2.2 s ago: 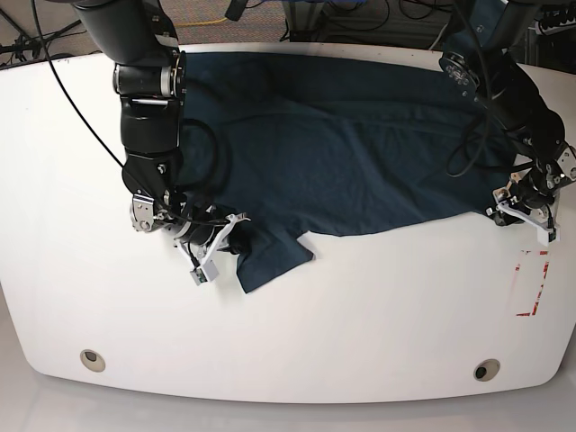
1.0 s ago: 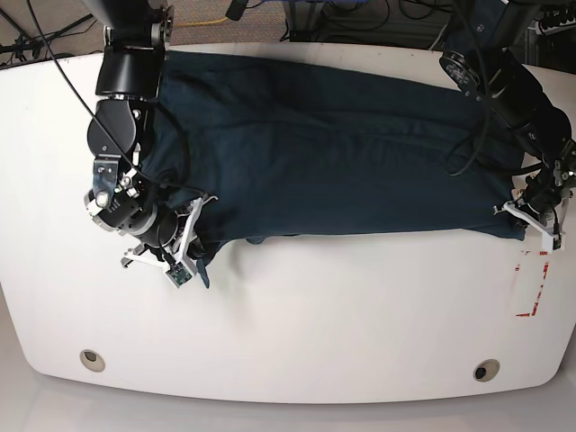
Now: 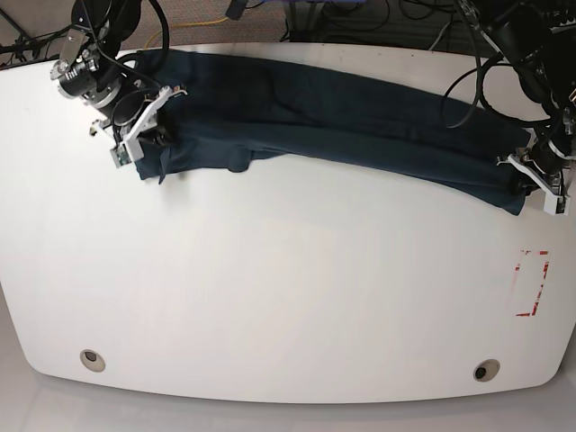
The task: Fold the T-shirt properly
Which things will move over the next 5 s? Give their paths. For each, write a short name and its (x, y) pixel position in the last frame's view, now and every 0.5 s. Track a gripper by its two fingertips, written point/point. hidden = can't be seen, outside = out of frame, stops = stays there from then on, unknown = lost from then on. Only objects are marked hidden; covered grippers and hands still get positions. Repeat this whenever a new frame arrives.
dark blue T-shirt: (324, 122) (313, 110) (316, 110) (318, 110) (317, 117) (314, 129) (311, 140) (308, 140) (301, 140) (265, 144) (256, 144)
robot's left gripper: (522, 201)/(519, 201) (515, 156)/(502, 154) (524, 180)/(503, 175) (496, 154)/(479, 151) (509, 149)/(493, 149) (540, 147)/(514, 151) (544, 145)/(519, 151) (511, 150)/(504, 151) (492, 163)/(488, 162) (376, 174)/(372, 171) (336, 175)/(331, 171)
robot's right gripper: (170, 148)/(169, 148) (187, 110)/(175, 114) (162, 128)/(136, 133) (200, 129)/(177, 132) (186, 155)/(163, 157) (186, 168)/(162, 171) (188, 169)/(164, 172) (184, 169)/(161, 171) stops

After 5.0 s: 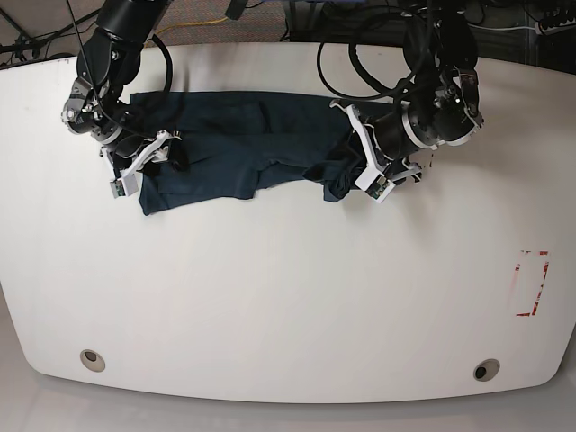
dark blue T-shirt: (256, 144) (251, 144) (250, 142) (251, 141) (252, 141) (252, 142) (253, 145) (251, 149) (249, 150) stops
robot's left gripper: (336, 175)/(331, 171) (289, 177)/(268, 155) (347, 194)/(323, 178) (423, 188)/(400, 176) (461, 188)/(437, 180) (459, 183)/(436, 175) (458, 174)/(435, 166) (443, 179)/(420, 167) (383, 184)/(365, 172) (368, 174)/(362, 170) (371, 174)/(366, 171)
robot's right gripper: (180, 168)/(157, 170) (181, 170)/(157, 172) (171, 169)/(147, 172) (178, 179)/(152, 185) (257, 146)/(236, 160) (271, 135)/(249, 152) (257, 160)/(255, 162) (260, 180)/(249, 188) (185, 187)/(157, 195) (128, 165)/(106, 162) (160, 161)/(140, 158)

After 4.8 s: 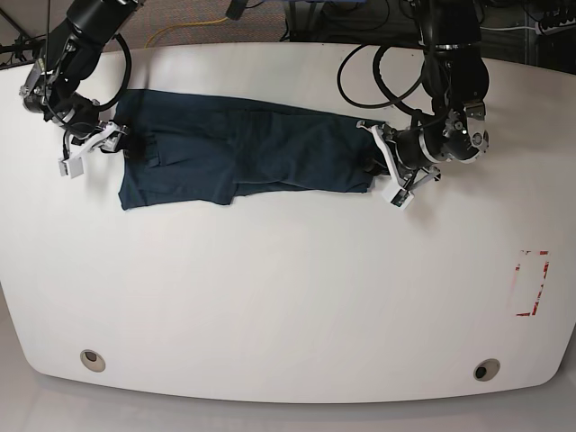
dark blue T-shirt: (243, 150) (248, 154) (253, 157) (285, 158) (298, 157) (300, 157) (300, 154) (299, 151) (296, 151) (305, 161) (337, 172)
robot's left gripper: (370, 174)/(365, 171) (372, 174)/(366, 171) (369, 170)/(364, 167) (363, 167)/(357, 164) (361, 167)/(356, 164) (371, 176)/(365, 173) (453, 194)/(447, 192) (405, 197)/(399, 193) (327, 180)/(321, 175) (347, 183)/(342, 179) (350, 233)/(345, 229)
robot's right gripper: (138, 158)/(118, 153) (164, 158)/(159, 157) (171, 178)/(168, 179) (250, 173)/(247, 175) (316, 164)/(306, 173) (354, 160)/(325, 191) (307, 151)/(282, 174) (274, 161)/(248, 181) (258, 210)/(249, 215) (256, 201)/(247, 207) (282, 165)/(273, 173)

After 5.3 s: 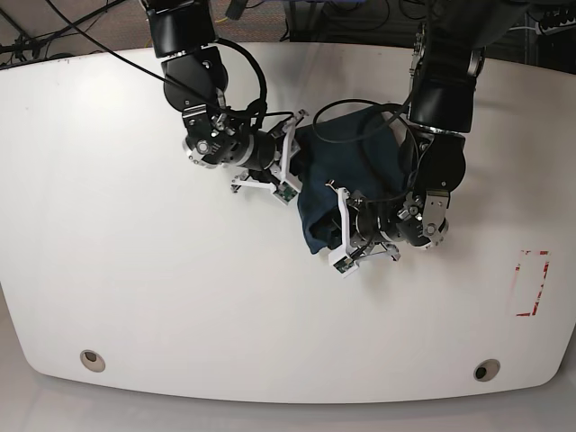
dark blue T-shirt: (357, 177) (380, 186) (382, 191) (428, 195) (523, 186) (548, 167) (555, 162) stops
robot's left gripper: (332, 235)/(327, 230) (348, 246)/(343, 240) (387, 219)/(361, 210) (432, 208)/(408, 204) (541, 196)/(519, 191) outside/(556, 192) (515, 227)/(489, 224) (460, 168)/(433, 167) (416, 55)/(392, 51) outside outside
robot's right gripper: (306, 166)/(297, 173) (336, 167)/(328, 176) (257, 192)/(247, 199) (215, 200)/(205, 205) (210, 200)/(200, 206) (211, 202)/(201, 207) (204, 213)/(194, 218) (165, 158)/(155, 162) (171, 72)/(161, 74) outside outside

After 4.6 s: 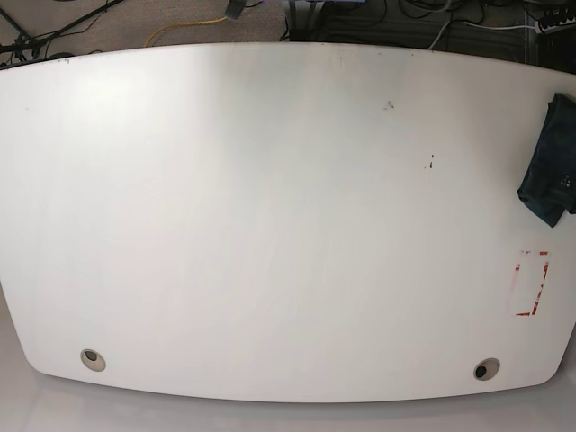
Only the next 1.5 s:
robot's left gripper: outside outside (390, 18)/(375, 17) (396, 22)/(381, 22)
robot's right gripper: outside outside (208, 17)/(199, 17) (208, 27)/(199, 27)

